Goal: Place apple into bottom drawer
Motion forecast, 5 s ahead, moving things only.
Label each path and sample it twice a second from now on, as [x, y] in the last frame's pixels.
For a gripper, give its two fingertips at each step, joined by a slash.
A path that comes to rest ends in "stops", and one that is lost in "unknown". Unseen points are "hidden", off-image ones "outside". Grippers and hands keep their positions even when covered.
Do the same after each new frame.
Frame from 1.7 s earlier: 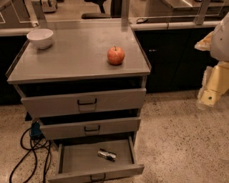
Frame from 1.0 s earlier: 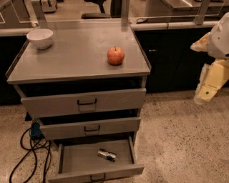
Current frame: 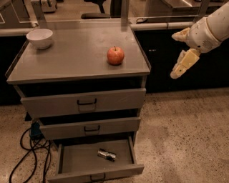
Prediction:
robot gripper: [173, 76]/[172, 36] [162, 73]/[159, 36] [152, 70]/[145, 35] [144, 67]/[136, 34] [142, 66]/[135, 33] [137, 63]/[132, 31] [132, 62]/[128, 31] [128, 61]/[124, 30] [124, 60]/[121, 29] [122, 65]/[120, 36] [121, 69]/[120, 42]

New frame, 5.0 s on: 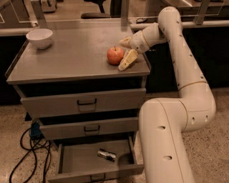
red apple: [116, 56] [113, 55] [112, 55] [111, 55] [110, 55] [112, 53] [114, 50] [128, 46] [143, 51] [158, 55] [162, 56]
robot gripper: [121, 69]/[120, 42] [114, 69]/[113, 43] [112, 69]/[110, 45] [111, 68]/[110, 47] [109, 66]/[109, 49] [111, 63]/[111, 47] [113, 61]/[113, 45] [126, 57]/[126, 40] [141, 62]/[142, 45] [155, 67]/[157, 49] [159, 69]/[162, 50]

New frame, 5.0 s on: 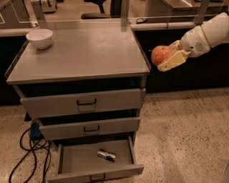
red apple: [162, 56] [165, 60] [166, 70] [167, 78] [166, 79] [156, 103] [149, 120] [143, 132] [137, 139] [128, 142] [127, 145]
robot gripper: [159, 69]/[162, 50] [161, 74]/[164, 54] [161, 84]/[165, 62] [161, 92]/[166, 70] [159, 93]/[165, 71] [150, 116]/[155, 96] [144, 132]/[149, 114] [139, 143]/[143, 126] [131, 149]/[136, 133] [123, 152]/[128, 138] [121, 154]/[126, 141]

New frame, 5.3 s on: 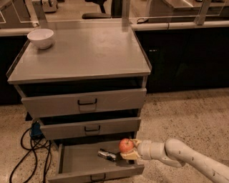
red apple: [126, 146] [125, 145] [125, 145] [123, 145] [118, 144] [117, 146] [116, 146] stops
robot gripper: [121, 154]/[126, 141] [119, 154]/[125, 141] [119, 153]/[125, 141] [117, 152]/[123, 140] [112, 151]/[118, 140] [111, 152]/[117, 142] [110, 153]/[117, 143] stops

